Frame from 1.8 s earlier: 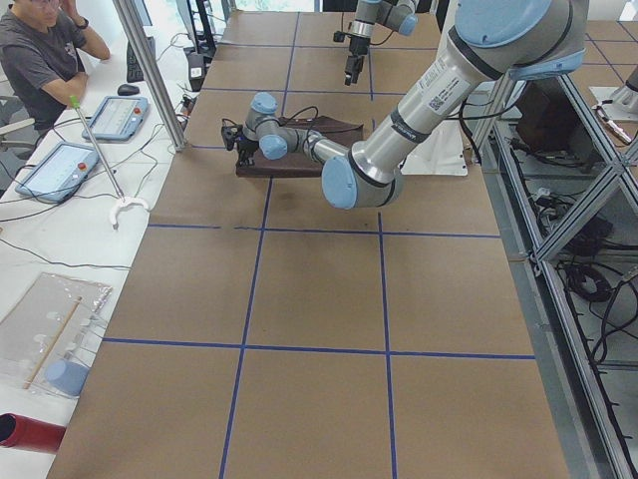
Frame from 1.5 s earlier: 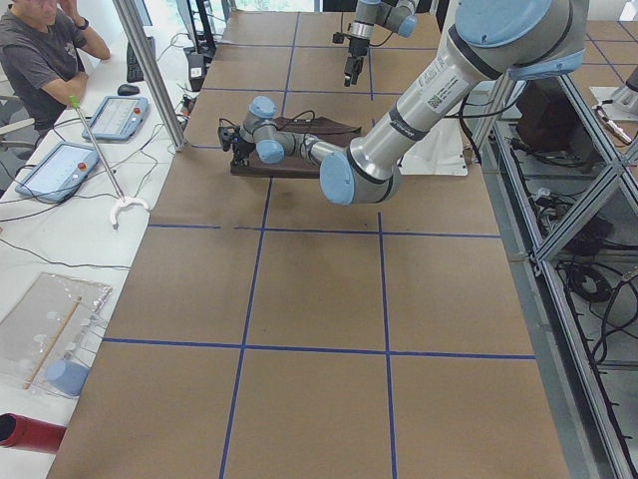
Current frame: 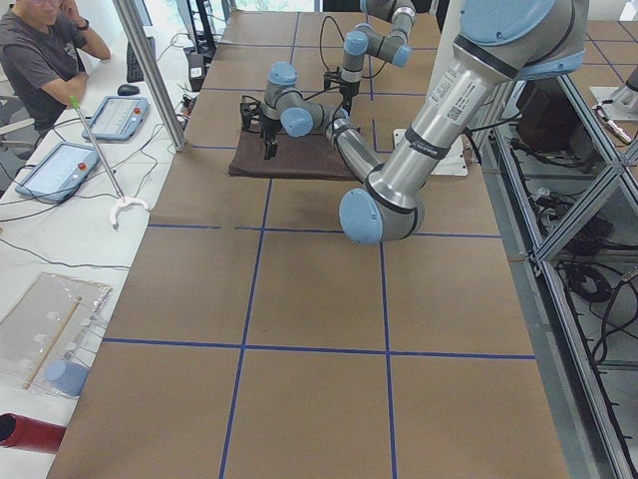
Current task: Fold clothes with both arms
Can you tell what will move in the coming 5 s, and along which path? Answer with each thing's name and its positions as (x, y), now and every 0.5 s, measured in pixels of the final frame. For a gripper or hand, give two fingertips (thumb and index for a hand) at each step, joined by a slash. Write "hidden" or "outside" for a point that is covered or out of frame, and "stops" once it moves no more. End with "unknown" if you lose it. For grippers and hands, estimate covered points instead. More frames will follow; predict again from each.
hand on the right: (61, 9)/(60, 1) (58, 10)/(57, 2) (55, 12)/(53, 4) (52, 13)/(50, 5) (50, 14)/(49, 5) (50, 14)/(49, 5) (49, 14)/(48, 5) (49, 14)/(48, 5) stops
robot's left gripper: (266, 159)/(263, 139) (268, 161)/(265, 141) (268, 161)/(265, 141) (269, 161)/(265, 141) (269, 160)/(265, 140) (269, 158)/(266, 138) (276, 153)/(272, 133) stops
robot's right gripper: (344, 124)/(345, 112) (346, 133)/(345, 118) (349, 136)/(348, 120) (349, 133)/(347, 116) (346, 128)/(344, 111) (342, 115)/(340, 99) (333, 110)/(331, 95) (312, 121)/(311, 106) (294, 123)/(293, 108) (290, 127)/(289, 112) (289, 126)/(288, 110)

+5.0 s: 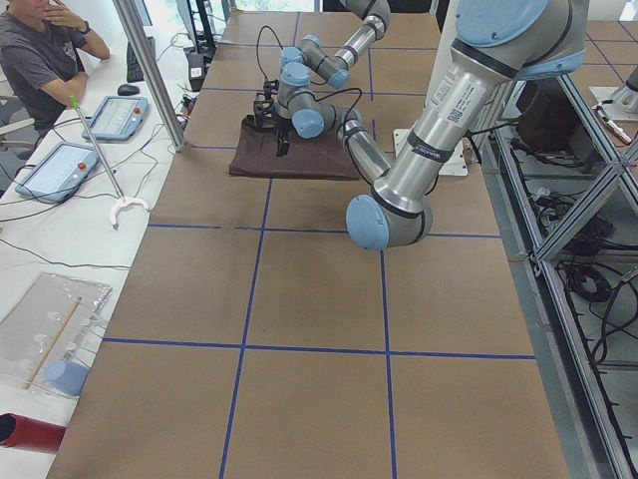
hand on the left: outside outside outside outside (75, 85)/(80, 88) (57, 100)/(61, 104) (36, 117)/(39, 123) (39, 119)/(41, 125) (38, 120)/(40, 126) stops
hand on the right: (45, 17)/(47, 6) (45, 17)/(49, 5) (46, 17)/(51, 4) (53, 35)/(60, 25) (66, 69)/(75, 67) (70, 79)/(78, 80) (73, 85)/(80, 87) (75, 81)/(83, 84) (68, 77)/(78, 80) (59, 75)/(70, 76) (56, 75)/(68, 76)
robot's left gripper: (279, 156)/(276, 136) (279, 153)/(277, 132) (291, 153)/(287, 132) (336, 170)/(326, 151) (357, 180)/(345, 164) (355, 180)/(345, 165) (356, 181)/(345, 167) stops
robot's right gripper: (289, 126)/(288, 111) (283, 115)/(282, 100) (286, 111)/(285, 98) (306, 112)/(307, 101) (314, 114)/(316, 103) stops

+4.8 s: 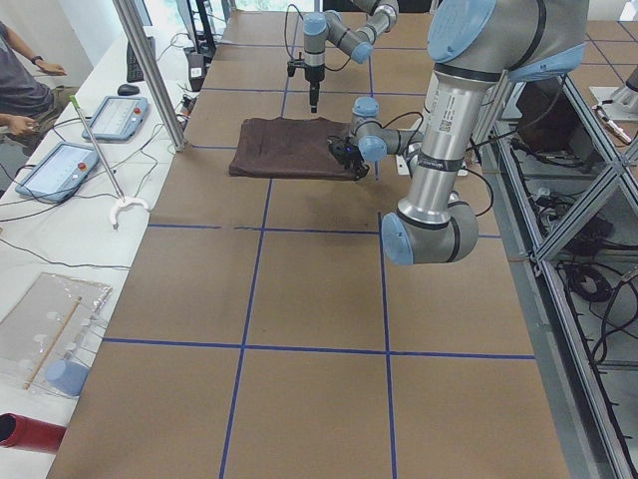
hand on the left: (33, 121)/(36, 127) (37, 128)/(39, 134) (42, 134)/(42, 141) (45, 134)/(45, 141) (44, 135)/(44, 142) (40, 139)/(41, 146) stops
hand on the right: (53, 73)/(66, 74) (61, 77)/(73, 79) (69, 82)/(79, 85) (75, 79)/(84, 83) stops
robot's left gripper: (356, 180)/(347, 169) (359, 181)/(351, 171) (358, 176)/(355, 173) (356, 170)/(355, 169) stops
robot's right gripper: (314, 113)/(316, 103) (314, 113)/(316, 103) (313, 113)/(315, 102) (314, 112)/(317, 102) (328, 121)/(339, 112) (341, 131)/(355, 124) (350, 136)/(364, 128) stops

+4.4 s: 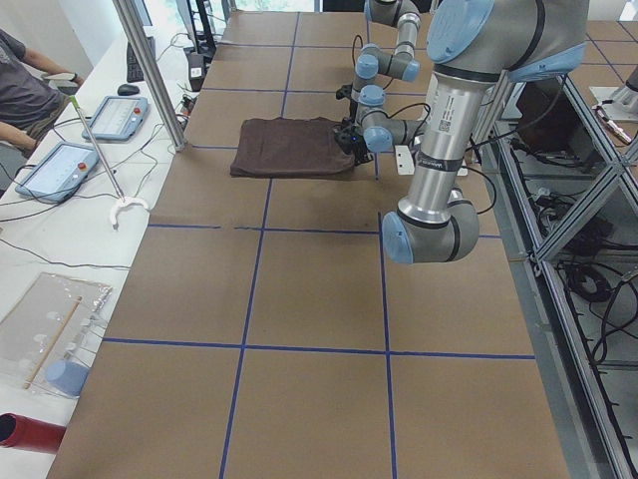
dark brown cloth: (297, 149) (297, 149) (297, 149) (297, 149) (297, 149) (297, 149) (302, 149) (307, 150) (311, 151) (303, 153) (295, 154)
robot's left gripper: (357, 165)/(356, 164) (357, 165)/(356, 164) (357, 165)/(356, 164) (357, 164)/(356, 163) (357, 164)/(356, 163) (357, 163)/(357, 162) (361, 156)/(360, 155) (376, 146)/(376, 145) (365, 145)/(364, 144) (333, 142)/(333, 141) (302, 153)/(301, 152)
robot's right gripper: (346, 139)/(361, 131) (347, 139)/(361, 131) (348, 139)/(360, 132) (348, 139)/(359, 133) (350, 138)/(355, 135) (351, 136)/(352, 136) (353, 130)/(353, 130) (362, 124)/(363, 124) (345, 118)/(345, 118) (315, 120)/(316, 120) (295, 126)/(296, 126)

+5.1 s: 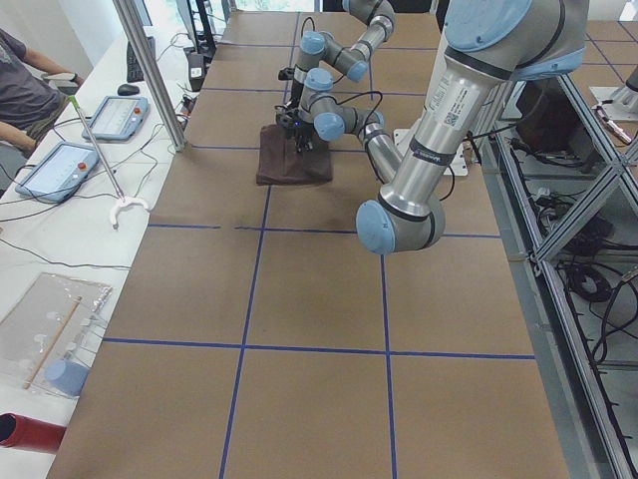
robot's left gripper: (298, 153)/(298, 152) (279, 154)/(278, 153) (219, 180)/(215, 166) (214, 189)/(210, 167) (204, 211)/(209, 187) (189, 269)/(209, 245) (211, 307)/(235, 282) (211, 328)/(235, 302) (253, 329)/(270, 298) (280, 346)/(295, 313) (284, 348)/(298, 314)
robot's right gripper: (293, 126)/(294, 126) (277, 128)/(278, 128) (234, 114)/(247, 112) (227, 90)/(242, 85) (243, 47)/(250, 36) (281, 7)/outside outside (318, 2)/outside (315, 4)/outside (316, 5)/outside (321, 8)/(321, 0)

